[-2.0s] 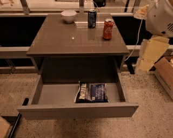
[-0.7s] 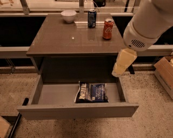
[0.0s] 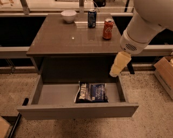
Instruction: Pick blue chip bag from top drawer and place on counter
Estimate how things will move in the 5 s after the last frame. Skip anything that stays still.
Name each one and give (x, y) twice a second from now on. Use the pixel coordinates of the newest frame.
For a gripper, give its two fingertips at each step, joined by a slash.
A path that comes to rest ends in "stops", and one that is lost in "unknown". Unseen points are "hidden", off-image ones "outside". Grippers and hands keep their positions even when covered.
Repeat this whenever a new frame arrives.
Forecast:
robot gripper: (113, 76)/(114, 70) (105, 81)/(106, 74) (98, 87)/(99, 80) (93, 93)/(94, 86) (89, 98)/(90, 91) (90, 101)/(91, 94) (94, 99)/(94, 96) (95, 97)/(95, 94) (95, 96)/(95, 93) stops

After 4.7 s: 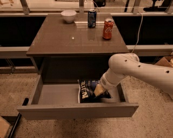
blue chip bag: (94, 90) (94, 90) (93, 90) (93, 89) (92, 89) (92, 89) (92, 89) (91, 88) (91, 88) (90, 87) (89, 86)
robot gripper: (95, 96)/(95, 93) (96, 96)/(96, 93) (95, 95)/(95, 92) (95, 95)/(95, 91) (95, 94)/(95, 91) (94, 94)/(94, 91) (94, 94)/(94, 90) (94, 93)/(94, 90) (93, 93)/(93, 90) (93, 93)/(93, 90) (92, 91)/(92, 88)

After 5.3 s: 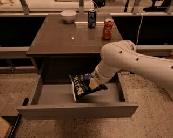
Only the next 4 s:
blue chip bag: (87, 85) (89, 77) (91, 63) (90, 51) (83, 39) (79, 33) (78, 30) (77, 32) (78, 35)
robot gripper: (91, 89)/(91, 86) (93, 82)/(93, 79) (95, 69)/(95, 66) (95, 57)/(94, 54) (88, 45)/(88, 42) (84, 39)/(84, 36) (81, 37)/(81, 34) (80, 38)/(80, 34) (79, 39)/(80, 32)

